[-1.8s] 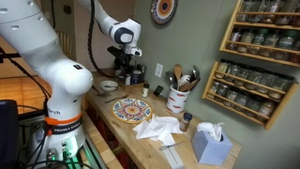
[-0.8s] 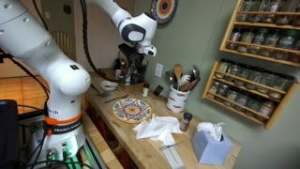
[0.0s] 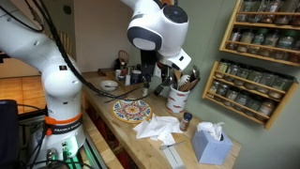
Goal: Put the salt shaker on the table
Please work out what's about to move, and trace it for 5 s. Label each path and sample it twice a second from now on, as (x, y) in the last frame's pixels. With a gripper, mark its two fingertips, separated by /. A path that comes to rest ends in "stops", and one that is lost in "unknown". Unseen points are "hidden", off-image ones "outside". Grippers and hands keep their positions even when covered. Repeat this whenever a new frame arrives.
gripper: (164, 85)/(161, 70) (167, 85)/(166, 70) (189, 72)/(192, 57) (208, 70)/(217, 55) (214, 68)/(222, 54) (217, 73)/(225, 58) (220, 74)/(226, 60) stops

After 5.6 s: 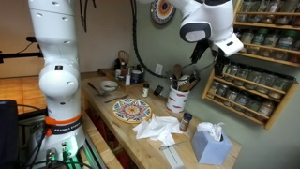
gripper: (221, 76)/(225, 62) (220, 76)/(224, 62) (223, 70)/(223, 56) (225, 63)/(218, 53) (223, 62)/(212, 54) (223, 62)/(212, 54) (225, 64)/(215, 57) (229, 66)/(220, 58) (229, 65)/(220, 58) (228, 64)/(223, 60) (228, 64)/(222, 60)

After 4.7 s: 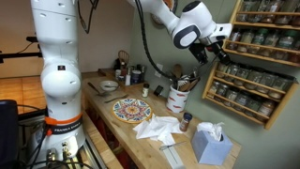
salt shaker jar with black lid: (223, 69) (223, 68) (222, 66) (223, 63) (224, 63) (224, 63) (225, 62) (225, 62) (224, 63) (224, 63) (220, 66)
gripper: (228, 64)/(223, 60) (227, 64)/(222, 59) (227, 62)/(221, 56) (229, 59)/(223, 53) (229, 59)/(224, 52) (230, 59)/(225, 51) (231, 58)/(227, 50) (232, 58)/(228, 50) (231, 59)/(227, 50) (232, 60)/(228, 51) (228, 63)/(223, 55)

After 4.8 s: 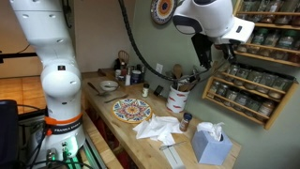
salt shaker jar with black lid: (223, 63) (214, 70) (201, 79) (191, 86) (182, 92) (175, 94) (168, 96) (164, 94) (163, 98) (163, 100) (164, 102)
gripper: (232, 61)/(227, 52) (220, 67)/(215, 59) (206, 76)/(201, 69) (192, 83)/(186, 77) (188, 86)/(183, 80) (183, 90)/(178, 84) (173, 93)/(167, 88) (167, 89)/(161, 85) (166, 93)/(160, 89) (167, 95)/(161, 92) (167, 99)/(161, 95)

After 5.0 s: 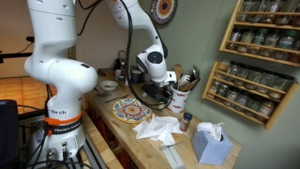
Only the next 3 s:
gripper: (167, 99)/(161, 95) (168, 102)/(163, 98) (171, 105)/(163, 99) (168, 110)/(158, 103) (166, 116)/(156, 107) (172, 116)/(164, 104) (178, 100)/(169, 91)

